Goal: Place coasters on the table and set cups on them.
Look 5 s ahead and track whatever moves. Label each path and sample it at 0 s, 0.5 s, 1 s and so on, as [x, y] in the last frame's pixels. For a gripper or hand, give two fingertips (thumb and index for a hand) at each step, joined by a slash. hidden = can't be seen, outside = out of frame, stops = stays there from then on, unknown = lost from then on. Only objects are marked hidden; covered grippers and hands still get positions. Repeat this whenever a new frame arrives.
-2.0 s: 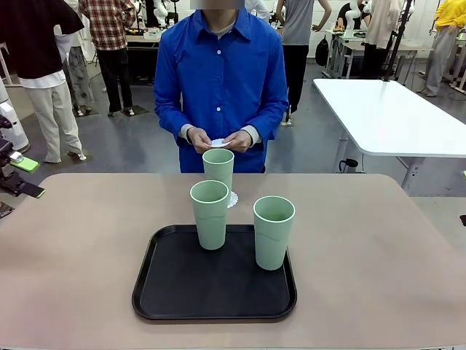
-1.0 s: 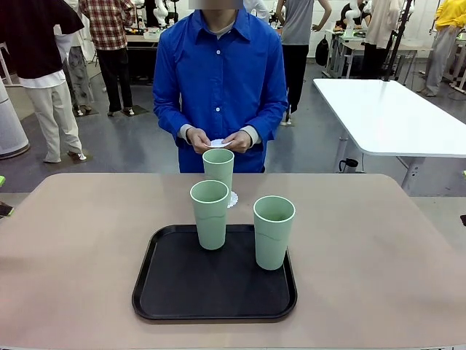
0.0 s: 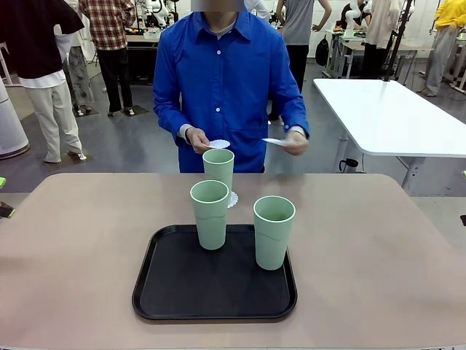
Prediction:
white paper coaster: [277, 141] [357, 199] [354, 203] stops
white paper coaster: [218, 144] [216, 144] [214, 145] [208, 144] [199, 146] [198, 147] [206, 147] [211, 147] stops
hand on the left: [209, 144]/[211, 148] [208, 144]/[210, 148] [205, 144]/[208, 149] [199, 144]/[205, 149] [191, 145]/[197, 150] [190, 146]/[195, 151] [200, 146]/[203, 151] [205, 146]/[206, 151] stops
hand on the right: [285, 143]/[283, 148] [352, 190]/[360, 187] [347, 188]/[357, 190] [253, 147]/[258, 152] [205, 144]/[207, 149] [203, 144]/[205, 149] [211, 145]/[214, 149] [219, 146]/[222, 149] stops
robot's right gripper: [463, 220]/[465, 178] [463, 220]/[465, 178] [463, 220]/[465, 178] [463, 220]/[465, 178] [463, 220]/[465, 178] [442, 184]/[430, 158] [376, 168]/[361, 171] [349, 207]/[338, 218] [350, 203]/[340, 214] [334, 197]/[339, 219] [318, 205]/[325, 227]

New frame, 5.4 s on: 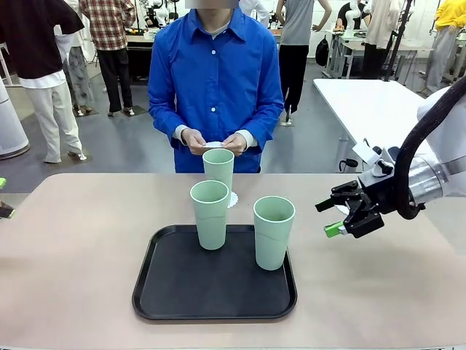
green plastic cup: [273, 232] [273, 232] [273, 232] [273, 232] [273, 232] [273, 232] [272, 231] [270, 231] [269, 232] [266, 232] [267, 223]
robot's right gripper: [317, 210]/[325, 232] [316, 212]/[325, 234] [307, 206]/[317, 231] [296, 214]/[307, 238] [287, 216]/[299, 240] [281, 219]/[293, 242] [274, 220]/[285, 243] [267, 224]/[279, 246] [261, 228]/[274, 250] [259, 237]/[263, 245] [259, 223]/[270, 241]

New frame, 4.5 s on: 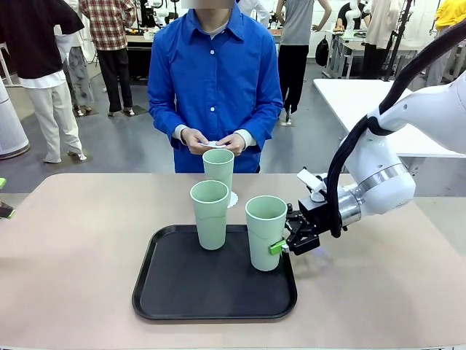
green plastic cup: [266, 232] [267, 223] [277, 153] [278, 137] [290, 130] [345, 119] [395, 108] [406, 106] [395, 112] [390, 136] [384, 153]
robot's right gripper: [259, 237]/[263, 245] [259, 223]/[270, 241] [269, 156]/[278, 172] [272, 134]/[280, 151] [273, 135]/[281, 151] [342, 122]/[347, 133] [390, 112]/[392, 122] [398, 111]/[399, 120] [387, 115]/[392, 125] [380, 139]/[388, 151] [374, 160]/[381, 170]

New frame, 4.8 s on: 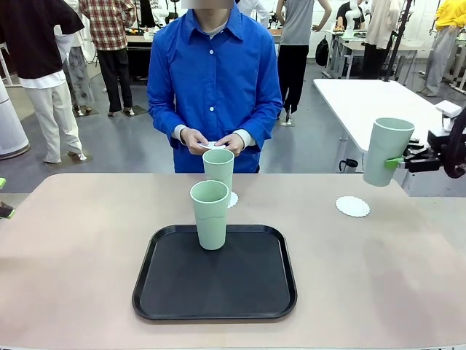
green plastic cup: [387, 151] [380, 156] [373, 161] [366, 166] [363, 174] [362, 178] [362, 180] stops
robot's right gripper: [378, 151]/[386, 162] [368, 166]/[374, 177] [358, 166]/[365, 176] [359, 167]/[366, 176] [355, 175]/[362, 186] [353, 178]/[361, 190] [353, 179]/[362, 192] [353, 182]/[361, 194] [352, 183]/[361, 196] [352, 184]/[363, 198] [354, 183]/[365, 197]

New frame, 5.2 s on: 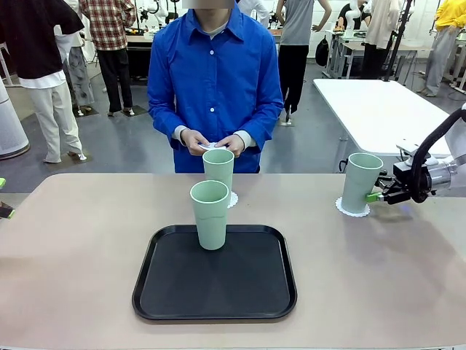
robot's right gripper: [355, 185]/[367, 198] [360, 187]/[373, 200] [376, 182]/[388, 195] [410, 168]/[407, 177] [435, 168]/[420, 174] [443, 157]/[422, 167] [443, 160]/[419, 171] [443, 160]/[419, 171] [442, 160]/[418, 171] [465, 171]/[435, 177] outside/[457, 180]

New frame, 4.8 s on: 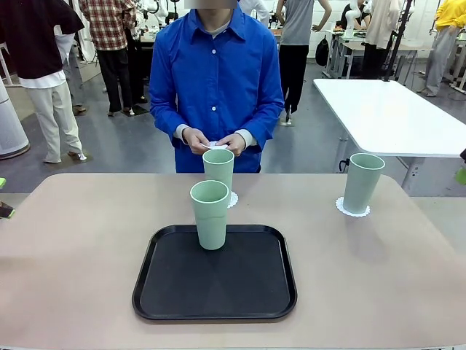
white paper coaster: [214, 146] [214, 145] [214, 145] [214, 146] [215, 146] [197, 143] [98, 192] [82, 211] stops
hand on the left: [210, 144]/[210, 149] [210, 144]/[210, 149] [209, 144]/[210, 149] [210, 145]/[209, 149] [210, 146]/[209, 149] [187, 141]/[190, 146] [93, 184]/[83, 184] [76, 199]/[67, 199] [138, 177]/[133, 180] outside outside
hand on the right: [216, 144]/[222, 148] [216, 144]/[222, 148] [216, 144]/[222, 148] [218, 145]/[223, 148] [220, 146]/[223, 149] [216, 136]/[211, 146] [216, 128]/[207, 136] [215, 127]/[207, 135] [207, 129]/[201, 137] [199, 132]/[194, 140] [194, 133]/[189, 141]
robot's left gripper: [3, 186]/[12, 213] [3, 186]/[12, 213] [3, 186]/[12, 213] [3, 186]/[12, 213] [3, 186]/[12, 213] [3, 186]/[12, 213] [3, 186]/[12, 213] [3, 186]/[12, 213] [3, 186]/[12, 213] [3, 186]/[12, 213] [26, 169]/[33, 186]
robot's right gripper: outside/[459, 180] outside/[450, 173] outside outside outside stops

